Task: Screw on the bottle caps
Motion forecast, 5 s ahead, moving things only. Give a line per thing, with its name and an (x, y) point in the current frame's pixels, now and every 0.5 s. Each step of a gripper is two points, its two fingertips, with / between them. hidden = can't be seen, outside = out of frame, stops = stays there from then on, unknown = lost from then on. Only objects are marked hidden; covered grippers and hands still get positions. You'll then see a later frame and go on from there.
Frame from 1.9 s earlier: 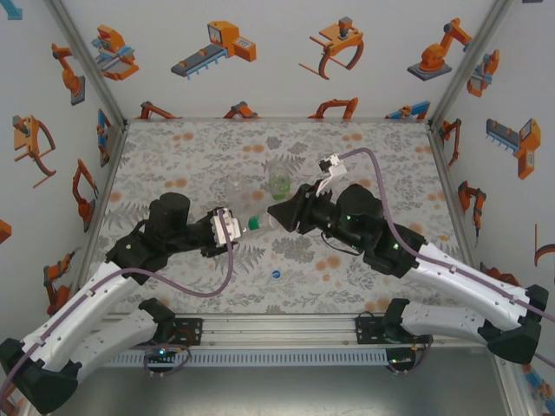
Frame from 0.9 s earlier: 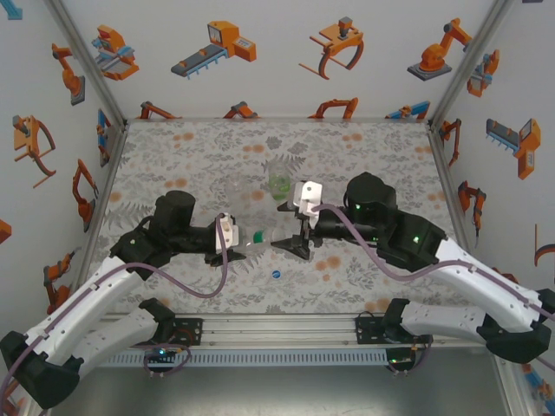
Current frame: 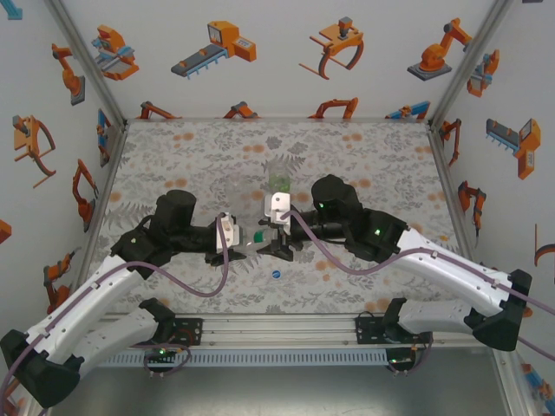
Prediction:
clear bottle with green label: (251, 238) (251, 238) (251, 238) (251, 237) (272, 226) (292, 215) (310, 200) (328, 185) (336, 181) stops
white bottle cap: (280, 235) (280, 235) (280, 235) hidden hidden hidden hidden hidden hidden (342, 161) (342, 161)
robot's left gripper: (252, 236)/(252, 254) (252, 236)/(252, 254) (252, 236)/(252, 254) (251, 235)/(252, 253) (249, 221)/(251, 259) (238, 205)/(248, 241) (220, 189)/(240, 221) (218, 183)/(242, 207) stops
robot's right gripper: (251, 245)/(252, 220) (251, 244)/(253, 218) (253, 246)/(255, 220) (254, 242)/(255, 224) (261, 235)/(265, 218) (294, 206)/(304, 195) (326, 175)/(339, 173) (326, 156)/(339, 154) (327, 158)/(339, 156) (324, 160)/(342, 157) (324, 155)/(345, 152)

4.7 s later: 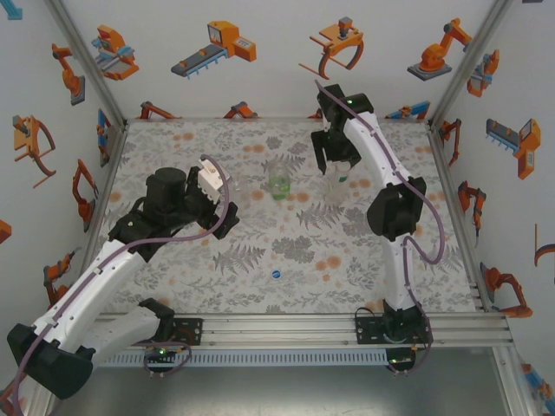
robot's right gripper: (323, 160)/(343, 156) (326, 153)/(347, 149) (329, 143)/(351, 141) (311, 149)/(333, 145) (280, 174)/(308, 166) (273, 171)/(303, 163) (265, 171)/(292, 164) (265, 173)/(287, 167) (267, 171)/(284, 167) stops

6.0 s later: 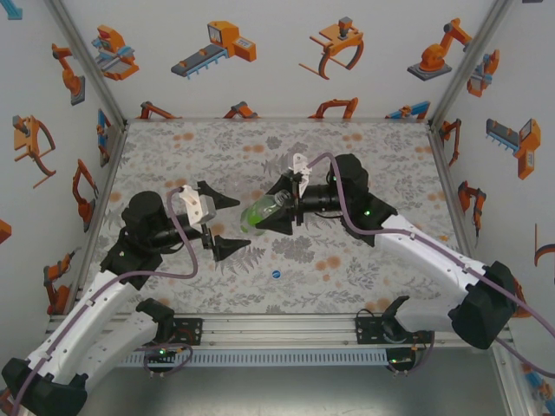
green plastic bottle: (263, 212) (248, 218) (240, 219) (240, 218) (240, 219) (240, 222) (240, 223) (239, 222) (237, 218) (236, 214) (236, 211)
robot's left gripper: (239, 199)/(248, 236) (244, 203)/(250, 241) (246, 210)/(249, 239) (246, 214)/(248, 234) (247, 215)/(248, 235) (247, 214)/(249, 240) (247, 210)/(249, 242) (248, 216)/(249, 237) (246, 213)/(249, 232) (241, 207)/(247, 225) (240, 205)/(246, 223)
robot's right gripper: (255, 212)/(256, 193) (240, 224)/(238, 203) (233, 224)/(230, 203) (233, 223)/(230, 202) (238, 224)/(236, 199) (241, 221)/(240, 200) (239, 223)/(238, 202) (237, 223)/(236, 202) (242, 218)/(244, 193) (280, 193)/(294, 177) (299, 213)/(314, 208)

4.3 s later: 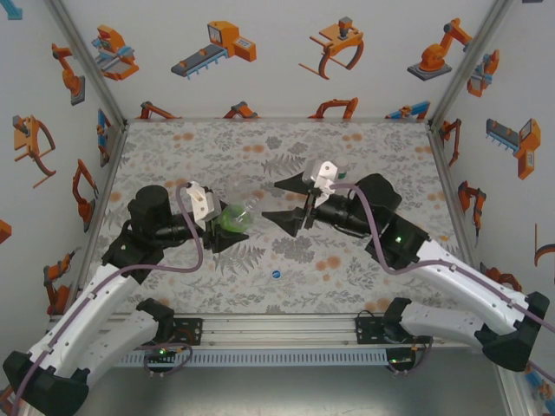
robot's right gripper: (264, 202)/(275, 178) (290, 203)/(305, 195) (306, 228)/(321, 224) (305, 245)/(320, 243) (303, 261)/(317, 260) (304, 264)/(319, 264) (305, 265)/(318, 264) (301, 265)/(314, 264) stops

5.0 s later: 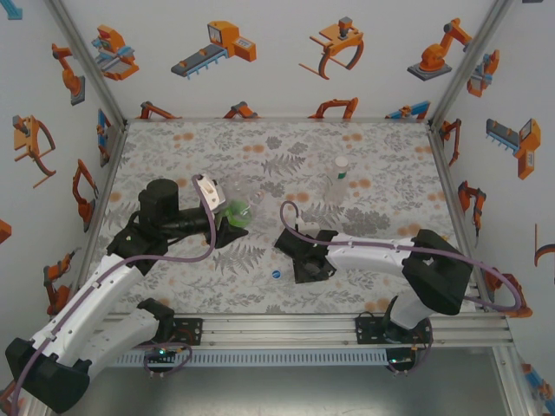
green plastic bottle: (241, 211) (241, 211) (248, 221) (250, 237) (249, 240) (249, 242) (249, 242) (249, 241) (249, 243) stops
white bottle cap: hidden hidden hidden hidden hidden (281, 234) (276, 238) (274, 238) (274, 239) (274, 239) (272, 243)
robot's left gripper: (243, 206)/(249, 223) (243, 206)/(249, 223) (249, 212)/(254, 229) (256, 229)/(257, 249) (257, 234)/(256, 255) (257, 234)/(256, 255) (257, 235)/(255, 255) (257, 235)/(256, 255) (257, 234)/(256, 255) (257, 237)/(256, 257) (256, 240)/(253, 261)
robot's right gripper: (300, 267)/(312, 266) (300, 266)/(311, 265) (289, 248)/(299, 244) (286, 227)/(292, 218) (282, 233)/(284, 219) (276, 239)/(276, 223) (271, 242)/(270, 227) (269, 242)/(268, 226) (267, 242)/(266, 226) (266, 246)/(265, 230) (267, 253)/(264, 236)

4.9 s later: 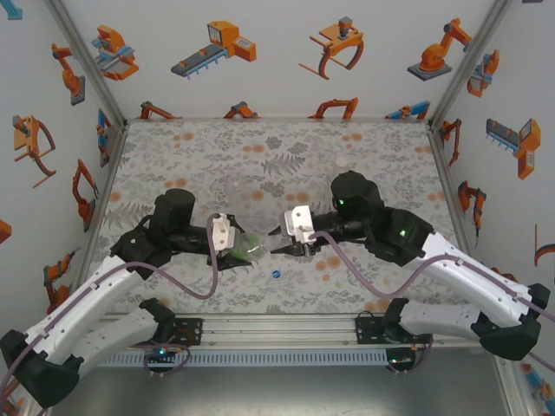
green plastic bottle: (248, 247) (248, 249) (247, 251) (246, 254) (245, 252) (243, 246) (239, 236) (238, 230) (240, 232) (243, 239) (245, 244)
white bottle cap: (272, 243) (272, 245) (271, 248) (269, 252) (267, 249) (264, 240) hidden hidden (262, 227) (265, 235) (268, 241)
robot's left gripper: (256, 239)/(254, 260) (258, 242)/(255, 263) (259, 245)/(255, 265) (258, 249)/(253, 269) (258, 251)/(253, 271) (252, 238)/(251, 258) (246, 225)/(249, 244) (245, 220)/(249, 239) (249, 224)/(252, 243) (254, 232)/(254, 252) (256, 238)/(254, 258)
robot's right gripper: (267, 251)/(264, 234) (267, 255)/(264, 238) (266, 256)/(262, 240) (265, 262)/(261, 245) (263, 264)/(258, 248) (256, 247)/(256, 231) (255, 213)/(262, 205) (258, 202)/(267, 200) (253, 192)/(271, 184) (263, 224)/(273, 197) (261, 253)/(258, 227)

